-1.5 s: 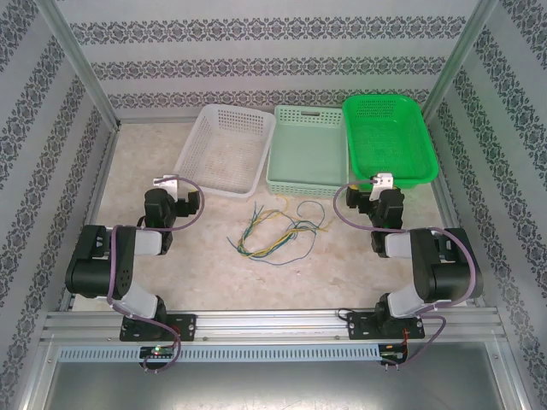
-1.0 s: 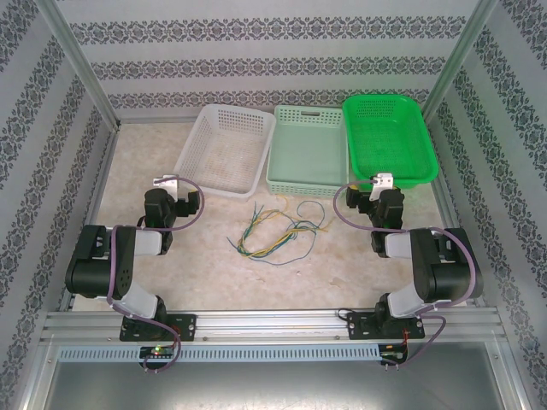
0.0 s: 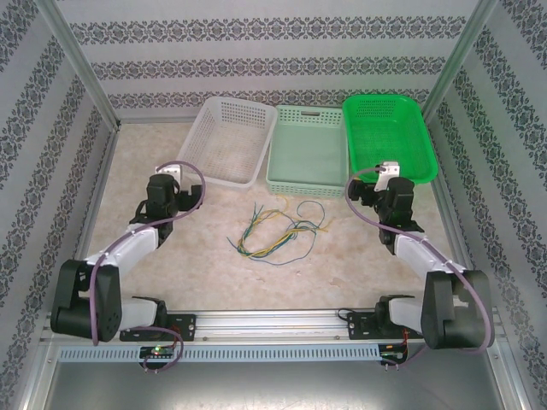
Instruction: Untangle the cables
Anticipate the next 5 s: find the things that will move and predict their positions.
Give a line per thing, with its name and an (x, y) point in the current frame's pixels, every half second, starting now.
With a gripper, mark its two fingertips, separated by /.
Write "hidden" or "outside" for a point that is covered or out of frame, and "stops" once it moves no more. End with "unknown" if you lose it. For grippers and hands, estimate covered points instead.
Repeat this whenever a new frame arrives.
blue cable: (288, 231) (288, 231) (288, 231) (288, 231) (287, 229) (315, 212) (305, 204) (299, 199) (298, 193) (294, 196) (288, 208)
yellow cable: (275, 234) (275, 234) (275, 234) (275, 234) (276, 234) (311, 234) (307, 228) (305, 223) (304, 221) stops
tangle of blue, green and yellow cables: (275, 234) (275, 234) (275, 234) (275, 234) (275, 233) (307, 233) (303, 228) (300, 226) (299, 225) (298, 221) (300, 220)
robot's left gripper: (164, 187)/(195, 187) (170, 193)/(201, 192) (235, 211)/(259, 226) (245, 213)/(267, 229) (247, 216)/(269, 232) (251, 213)/(272, 231) (261, 213)/(282, 231) (292, 203)/(309, 224) (305, 214)/(308, 216) (300, 206)/(300, 206) (296, 207)/(296, 207)
robot's right gripper: (354, 178)/(383, 179) (345, 181)/(367, 184) (310, 228)/(330, 230) (311, 241)/(320, 243) (316, 233)/(316, 233) (334, 196)/(334, 196) (319, 187)/(320, 187) (301, 185)/(302, 185) (303, 184)/(304, 184) (326, 202)/(347, 210) (314, 216)/(329, 228)

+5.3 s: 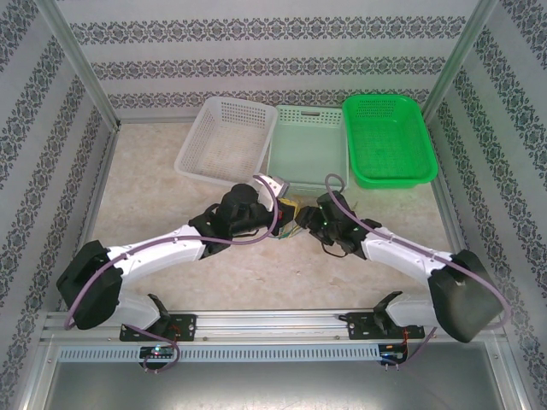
blue cable: (288, 210) (276, 213) (261, 205) (243, 193) (254, 149) (282, 117) (294, 131) (297, 152) stops
yellow cable: (313, 218) (315, 221) (315, 222) (315, 223) (315, 224) (315, 224) (315, 224) (314, 224) (313, 226) stops
robot's left gripper: (297, 207)/(297, 207) (287, 196)/(287, 197) (263, 190)/(263, 190) (237, 152)/(237, 153) (261, 103)/(261, 104) (292, 56)/(292, 57) (308, 107)/(308, 107) (309, 136)/(313, 138) (302, 145)/(320, 152) (259, 126)/(285, 135) (245, 171)/(265, 174)
robot's right gripper: (300, 218)/(313, 227) (304, 217)/(306, 218) (307, 221)/(308, 222) (309, 226)/(310, 227) (311, 231)/(312, 232) (310, 232)/(311, 233) (308, 234)/(309, 234) (306, 232)/(308, 233) (306, 233)/(309, 234) (307, 226)/(326, 234) (346, 179)/(365, 189)

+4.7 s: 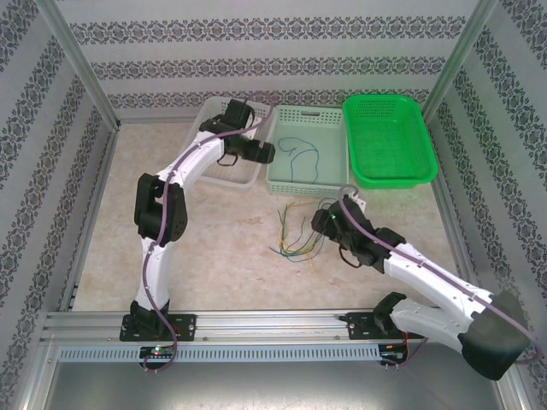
white plastic basket: (227, 141) (220, 141) (213, 141) (212, 142) stops
tangle of blue, green and yellow cables: (304, 231) (306, 231) (307, 231) (307, 231) (307, 231) (307, 231) (299, 246) (294, 247) (295, 245) stops
robot's left gripper: (244, 150)/(269, 156) (249, 171)/(260, 172) (242, 173)/(247, 173) (236, 172)/(250, 169) (231, 163)/(258, 157) (229, 166)/(256, 161) (232, 161)/(258, 160) (268, 161)/(287, 174) (284, 187)/(294, 203) (290, 224)/(300, 233) (297, 245)/(309, 253)
robot's right gripper: (319, 218)/(338, 226) (347, 166)/(366, 172) (334, 175)/(352, 179) (319, 216)/(337, 218) (304, 263)/(323, 262) (308, 264)/(316, 264) (313, 236)/(314, 236) (309, 218)/(309, 218) (307, 206)/(308, 206) (312, 217)/(313, 217) (317, 216)/(318, 216)

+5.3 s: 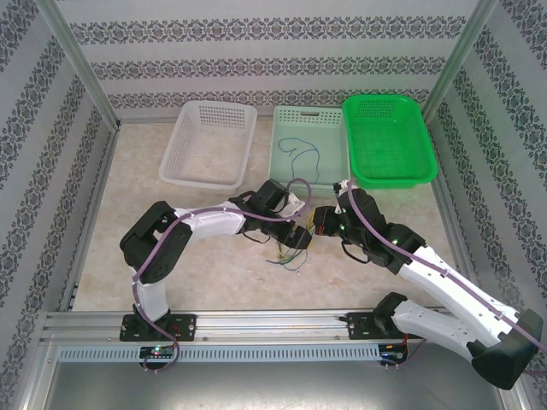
yellow cable: (310, 232) (324, 225) (346, 233) (355, 218) (365, 179) (344, 163) (324, 167) (311, 171) (305, 173) (301, 176) (300, 175)
tangle of blue, green and yellow cables: (297, 243) (292, 231) (272, 225) (266, 222) stops
robot's left gripper: (302, 240)/(311, 245) (300, 237)/(303, 239) (274, 238)/(276, 240) (261, 235)/(264, 238) (263, 237)/(268, 241) (259, 231)/(280, 248) (250, 207)/(276, 220) (285, 178)/(298, 174) (295, 177)/(305, 167) (298, 171)/(307, 162) (299, 167)/(304, 164)
robot's right gripper: (316, 213)/(316, 213) (342, 224)/(342, 224) (365, 227)/(365, 227) (375, 210)/(376, 210) (379, 166)/(380, 166) (362, 155)/(362, 155) (346, 161)/(346, 161) (323, 170)/(324, 170) (312, 170)/(312, 170) (307, 180)/(307, 180) (306, 186)/(306, 186)

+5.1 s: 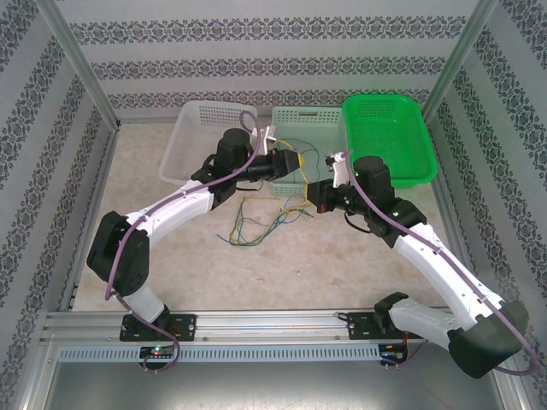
yellow cable: (300, 173) (297, 172) (341, 147) (367, 147) (382, 143) (375, 161) (386, 164) stops
tangle of blue, green and yellow cables: (265, 222) (265, 222) (265, 222) (265, 222) (265, 222) (265, 222) (265, 222) (265, 223) (259, 226) stops
robot's left gripper: (300, 163)/(304, 162) (307, 150)/(308, 150) (295, 148)/(314, 147) (280, 153)/(302, 154) (268, 161)/(290, 161) (257, 174)/(281, 176) (254, 202)/(275, 204) (261, 222)/(276, 225) (267, 227)/(268, 228) (261, 226)/(266, 228) (252, 229)/(268, 234)
robot's right gripper: (304, 188)/(305, 188) (293, 204)/(294, 204) (338, 157)/(339, 157) (377, 122)/(377, 122) (398, 118)/(399, 118) (375, 154)/(395, 157) (371, 136)/(395, 143) (323, 204)/(340, 212) (304, 214)/(322, 217) (292, 210)/(310, 208) (293, 211)/(309, 207)

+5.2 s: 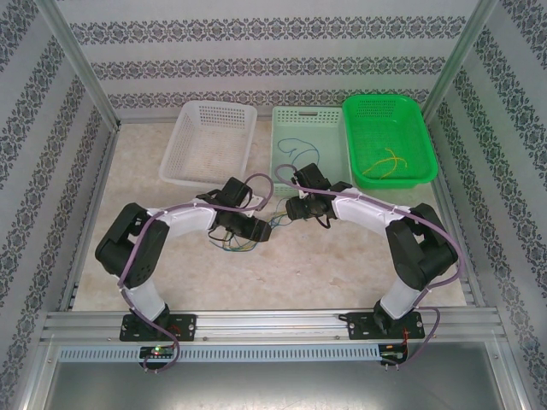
tangle of blue, green and yellow cables: (256, 228) (256, 229) (258, 231) (259, 231) (263, 234) (265, 234) (277, 231) (280, 231) (280, 231) (280, 231) (278, 222)
robot's left gripper: (255, 232)/(268, 237) (265, 235)/(265, 235) (265, 239)/(266, 240) (267, 240)/(267, 241) (270, 242)/(270, 243) (266, 237)/(273, 242) (254, 212)/(277, 229) (282, 202)/(298, 217) (297, 212)/(300, 215) (298, 213)/(298, 213) (300, 202)/(300, 202)
robot's right gripper: (293, 210)/(308, 207) (293, 211)/(309, 206) (295, 212)/(312, 206) (306, 212)/(324, 211) (305, 212)/(321, 215) (313, 204)/(313, 204) (322, 192)/(322, 192) (318, 189)/(319, 189) (315, 187)/(316, 187) (306, 188)/(326, 189) (313, 199)/(327, 205)

